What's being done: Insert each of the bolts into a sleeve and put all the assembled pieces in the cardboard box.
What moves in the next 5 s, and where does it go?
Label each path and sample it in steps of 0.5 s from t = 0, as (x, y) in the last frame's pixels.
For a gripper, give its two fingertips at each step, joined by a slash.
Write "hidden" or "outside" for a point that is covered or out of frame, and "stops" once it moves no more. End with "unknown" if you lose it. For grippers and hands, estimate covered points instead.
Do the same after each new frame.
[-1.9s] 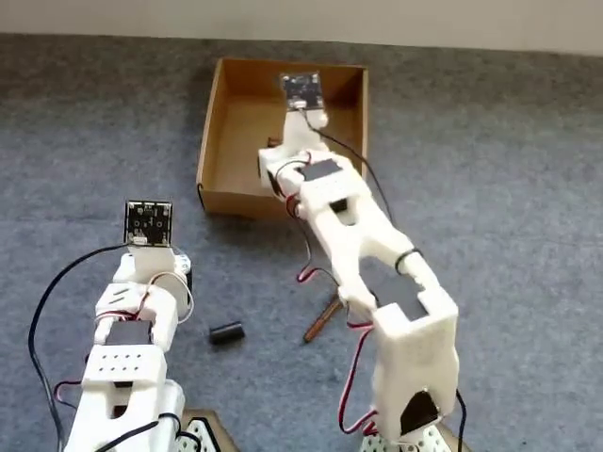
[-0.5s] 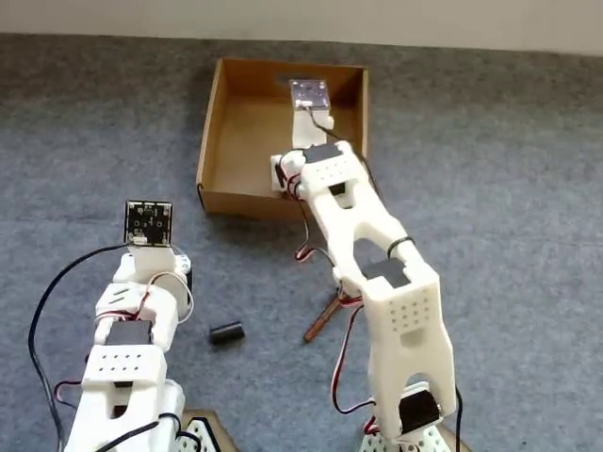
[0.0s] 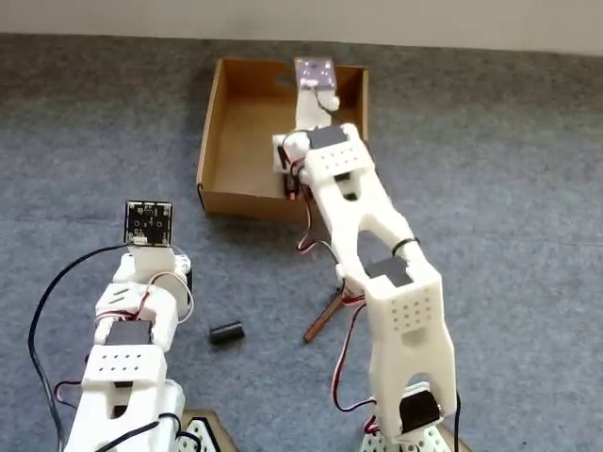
left gripper: (158, 301)/(168, 301) (158, 301)/(168, 301) (158, 301)/(168, 301) (158, 301)/(168, 301) (158, 301)/(167, 301) (151, 302)/(160, 302) (124, 306)/(132, 302) (120, 306)/(128, 301) (117, 306)/(124, 300) (100, 313)/(104, 305) (83, 319)/(85, 310)
right gripper: (290, 170)/(307, 169) (279, 176)/(289, 175) (290, 176)/(300, 175) (301, 175)/(310, 174) (311, 160)/(321, 158) (318, 170)/(329, 168) (297, 216)/(309, 210) (273, 288)/(284, 271) (248, 361)/(260, 331) (230, 354)/(238, 325) (223, 348)/(228, 324)

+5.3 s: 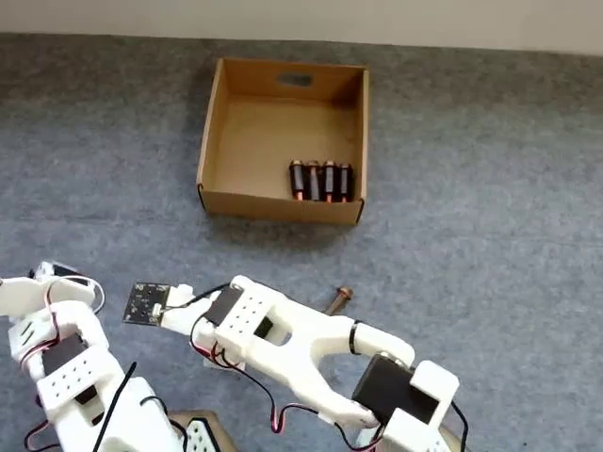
black sleeve: hidden hidden hidden hidden hidden hidden (417, 235) (436, 240) (455, 245) stops
copper-coloured bolt: (328, 315) hidden hidden (328, 315) (328, 315) (328, 315) (328, 315) (328, 315) (328, 315) (297, 308) (266, 302)
left gripper: (77, 321)/(79, 313) (77, 321)/(79, 313) (78, 320)/(80, 312) (79, 319)/(81, 311) (109, 306)/(115, 301) (146, 289)/(157, 288) (193, 282)/(210, 286) (256, 290)/(279, 300) (319, 298)/(348, 315) (291, 292)/(314, 304) (263, 286)/(280, 294)
right gripper: (223, 344)/(228, 326) (238, 311)/(249, 297) (260, 308)/(271, 295) (281, 306)/(294, 294) (323, 282)/(339, 275) (370, 254)/(388, 251) (406, 237)/(426, 239) (425, 240)/(445, 245) (445, 243)/(464, 251) stops

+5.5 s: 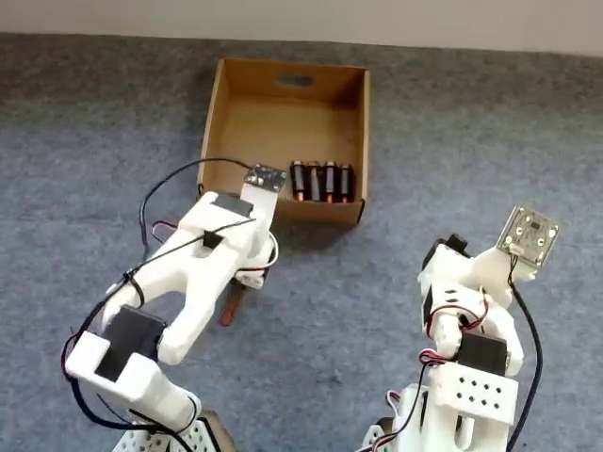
black sleeve: (453, 248) (441, 246) (429, 245) (417, 244) (379, 230) (340, 217) (321, 210) (331, 212) stops
copper-coloured bolt: (236, 296) (234, 296) (232, 296) (231, 297) (236, 231) (241, 166) (263, 130) (310, 139) (321, 140) (317, 145) (317, 152)
left gripper: (235, 280)/(246, 283) (233, 279)/(245, 283) (232, 279)/(243, 283) (231, 279)/(242, 282) (233, 220)/(247, 221) (235, 161)/(252, 159) (256, 129)/(274, 127) (303, 139)/(323, 137) (313, 139)/(334, 137) (310, 144)/(331, 143) (310, 150)/(331, 150)
right gripper: (443, 246)/(462, 254) (431, 245)/(450, 253) (419, 245)/(438, 251) (407, 245)/(427, 250) (367, 231)/(389, 232) (327, 217)/(351, 215) (308, 209)/(333, 204) (320, 212)/(343, 203) stops

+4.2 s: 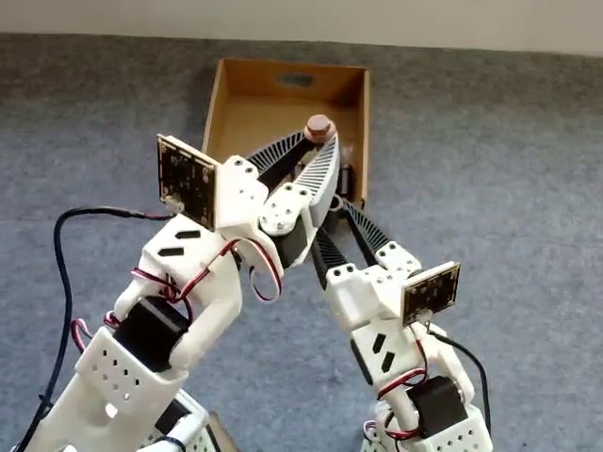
black sleeve: (334, 212) (330, 214) (332, 213) (334, 212) (334, 212) hidden hidden (325, 218) (324, 220) (323, 221) (312, 207)
copper-coloured bolt: (319, 137) (316, 151) (318, 152) (320, 154) (327, 162) (335, 176) (332, 187) (328, 199) (326, 210) (324, 214) (313, 201)
left gripper: (312, 137)/(334, 135) (308, 149)/(329, 149) (311, 151)/(332, 151) (314, 153)/(335, 153) (320, 161)/(341, 162) (327, 172)/(348, 177) (322, 183)/(346, 192) (317, 193)/(343, 206) (303, 196)/(324, 205) (200, 249)/(214, 249) (140, 288)/(150, 285)
right gripper: (322, 213)/(345, 202) (318, 215)/(341, 204) (321, 214)/(343, 203) (322, 213)/(345, 203) (321, 214)/(344, 204) (318, 216)/(341, 206) (316, 216)/(340, 207) (314, 216)/(339, 207) (311, 218)/(337, 208) (308, 217)/(336, 209) (298, 204)/(324, 198)

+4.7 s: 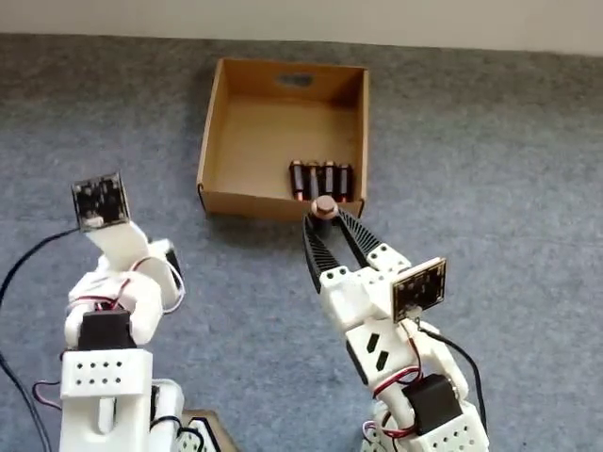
black sleeve: (323, 221) (305, 197) (286, 174) (271, 154) hidden hidden hidden hidden hidden hidden (272, 179)
copper-coloured bolt: (324, 214) (305, 193) (286, 172) (271, 155) hidden hidden hidden hidden hidden hidden (272, 180)
left gripper: (138, 284)/(149, 281) (141, 291)/(152, 288) (144, 298)/(154, 295) (147, 303)/(156, 300) stops
right gripper: (307, 217)/(336, 209) (291, 196)/(316, 191) (276, 175)/(296, 172) (263, 160)/(280, 159) (266, 168)/(283, 167) (269, 176)/(286, 176) (269, 180)/(286, 180) (267, 181)/(284, 181) (265, 183)/(282, 182) (263, 175)/(279, 174) (261, 167)/(276, 166)

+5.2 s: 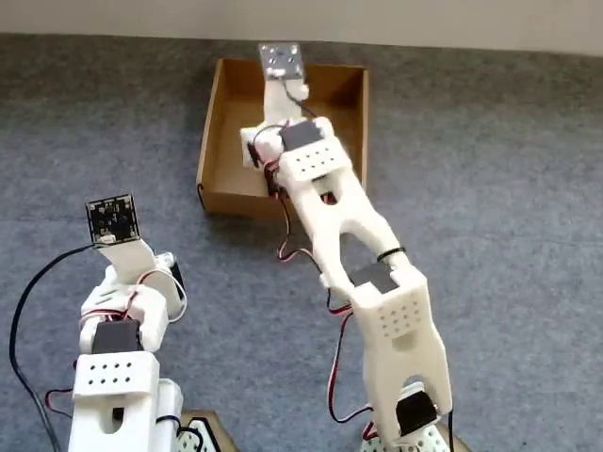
black sleeve: (272, 179) hidden hidden (284, 174) stops
right gripper: (260, 164)/(275, 163) (256, 185)/(266, 183) (290, 161)/(300, 160) (324, 137)/(334, 138) (343, 152)/(354, 153) (353, 194)/(364, 194) (363, 235)/(374, 234) (363, 272)/(373, 270) (363, 308)/(373, 306) (363, 337)/(372, 335) (363, 335)/(372, 333)

